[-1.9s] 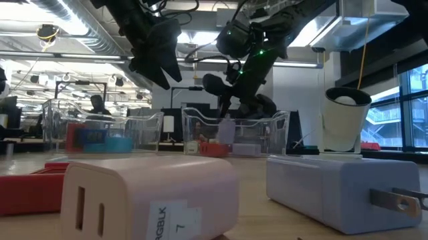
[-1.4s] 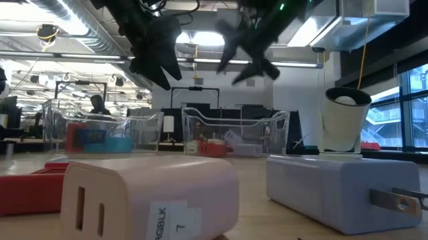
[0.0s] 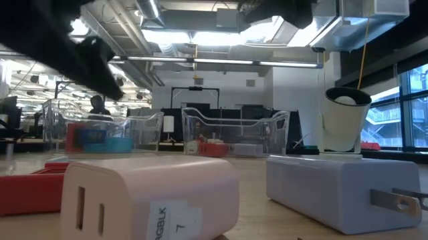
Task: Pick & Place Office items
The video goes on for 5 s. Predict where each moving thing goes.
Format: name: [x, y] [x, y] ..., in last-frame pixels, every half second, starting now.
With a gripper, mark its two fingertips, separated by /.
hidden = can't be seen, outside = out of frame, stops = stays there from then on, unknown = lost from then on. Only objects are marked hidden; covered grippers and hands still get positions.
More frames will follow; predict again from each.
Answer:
flat white and blue box: [68, 163] hidden [45, 166] [140, 82] hidden hidden hidden hidden hidden [96, 116] [97, 122]
red plastic case: [35, 191] [41, 178] [36, 185] stops
robot's left gripper: [120, 97]/[87, 76] [111, 171]/[78, 184] [104, 175]/[80, 184] [149, 108]/[148, 101] outside outside outside [165, 31]/[170, 25] [129, 81]/[136, 78] [99, 118]/[109, 117] [90, 126]/[102, 125]
robot's right gripper: outside/[245, 23] outside/[249, 16] outside/[249, 17] outside/[248, 18] [235, 2]/[247, 22] [230, 15]/[244, 32] [227, 35]/[241, 47] [227, 47]/[241, 56] [226, 52]/[240, 61] [219, 58]/[233, 68] [215, 62]/[228, 70]

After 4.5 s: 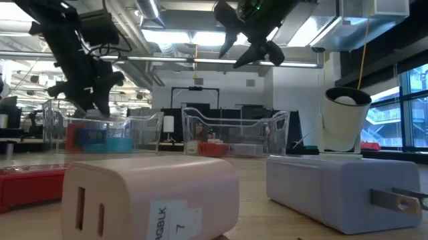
robot's left gripper: [99, 118]/[109, 117] [90, 126]/[102, 125] [105, 119]/[120, 115] [122, 104]/[134, 98] [125, 100]/[136, 95] [160, 64]/[166, 47] [167, 34]/[171, 12] [162, 15]/outside [155, 4]/outside outside outside
robot's right gripper: [219, 58]/[233, 68] [215, 62]/[228, 70] [215, 64]/[227, 72] [236, 75]/[245, 87] [247, 62]/[253, 78] [265, 47]/[268, 75] [236, 57]/[273, 93] [263, 88]/[304, 130] [309, 110]/[294, 134] [385, 18]/[310, 108] outside/[322, 103]

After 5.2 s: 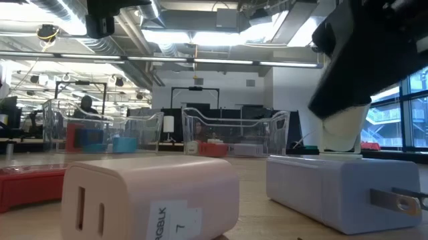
lavender wall charger: [344, 193] [344, 193] [344, 193] [349, 194] [357, 193] [340, 151] [249, 37] [230, 34] [232, 61] [233, 89] [235, 107]
robot's left gripper: [151, 1]/outside [152, 5]/outside [152, 6]/outside [153, 10]/outside [154, 11]/outside [154, 11]/outside [155, 14]/outside [149, 26]/[156, 10] [142, 33]/[152, 29] [150, 38]/[159, 33] [149, 40]/[158, 36]
robot's right gripper: outside/[316, 112] [310, 129]/[272, 129] [296, 104]/[263, 127] [378, 190]/[295, 165] [361, 195]/[294, 171] [333, 168]/[301, 168] [210, 17]/[228, 39] outside/[247, 7] [235, 21]/[252, 28] [222, 82]/[239, 91] [220, 127]/[239, 132]

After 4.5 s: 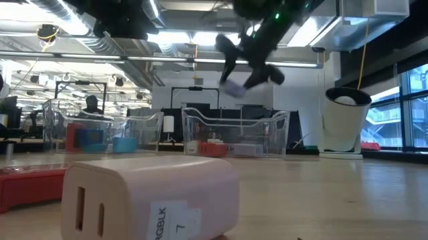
lavender wall charger: [233, 89] [235, 107] [236, 125] [229, 139] stops
robot's left gripper: [150, 38]/[159, 33] [149, 40]/[158, 36] [148, 42]/[158, 39] [148, 43]/[158, 38] [149, 43]/[159, 38] [165, 43]/[172, 31] [170, 76]/[178, 56] [142, 109]/[142, 73] [119, 144]/[106, 143] [87, 182]/[77, 189] [84, 190]/[81, 203]
robot's right gripper: [222, 82]/[239, 91] [220, 127]/[239, 132] [223, 128]/[241, 132] [221, 128]/[244, 132] [216, 97]/[237, 108] [204, 70]/[225, 90] [220, 42]/[236, 66] [248, 32]/[259, 57] [265, 50]/[277, 69] stops

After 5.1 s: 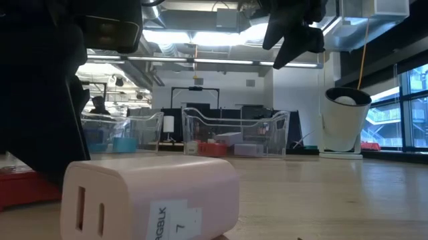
red plastic case: [33, 187] [33, 187] [44, 172] [189, 55] hidden hidden hidden hidden hidden [89, 42] [81, 89]
robot's left gripper: [84, 190]/[81, 203] [84, 191]/[81, 205] [92, 186]/[92, 193] [195, 75]/[215, 60] outside outside outside outside outside [97, 49]/[107, 48] [79, 94]/[92, 95]
robot's right gripper: [266, 50]/[276, 68] [258, 46]/[266, 65] [259, 46]/[266, 64] [258, 46]/[266, 64] [254, 54]/[264, 66] [250, 55]/[261, 67] [246, 61]/[260, 70] [245, 69]/[260, 77] [233, 65]/[249, 74] stops

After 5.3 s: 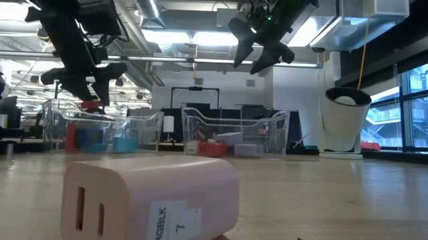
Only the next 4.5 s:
red plastic case: [92, 105] [91, 120] [97, 141] [99, 146] [99, 146] [99, 146] [99, 146] [99, 146] [99, 146] hidden
pink USB charger: [150, 200] [150, 200] [150, 200] [150, 200] [150, 200] [150, 200] [150, 200] [150, 200] [136, 200] [87, 196]
robot's left gripper: [95, 106]/[107, 105] [90, 119]/[102, 119] [107, 104]/[124, 102] [128, 95]/[141, 88] [146, 68]/[154, 50] [186, 36]/outside [211, 101]/[235, 61] [214, 110]/[253, 73] [176, 170]/[215, 145] [128, 206]/[127, 228]
robot's right gripper: [234, 67]/[250, 74] [234, 69]/[249, 76] [233, 70]/[248, 78] [229, 63]/[244, 75] [232, 43]/[236, 58] [284, 39]/[278, 61] [307, 22]/[294, 49] [301, 25]/[290, 49] stops

